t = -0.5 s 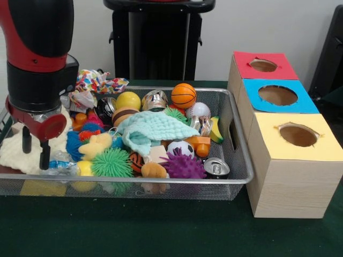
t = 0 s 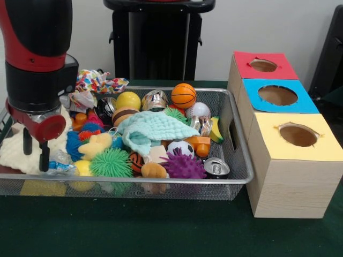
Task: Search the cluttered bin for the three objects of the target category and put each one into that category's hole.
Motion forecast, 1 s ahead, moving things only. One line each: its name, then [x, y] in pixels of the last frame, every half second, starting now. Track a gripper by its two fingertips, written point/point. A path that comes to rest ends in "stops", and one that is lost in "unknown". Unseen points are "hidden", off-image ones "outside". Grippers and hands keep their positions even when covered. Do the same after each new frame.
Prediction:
crushed plastic bottle with blue label: [59, 167] [56, 167] [49, 169]
gripper: [38, 167]/[25, 155] [41, 166]/[27, 153] [49, 165]/[35, 153]

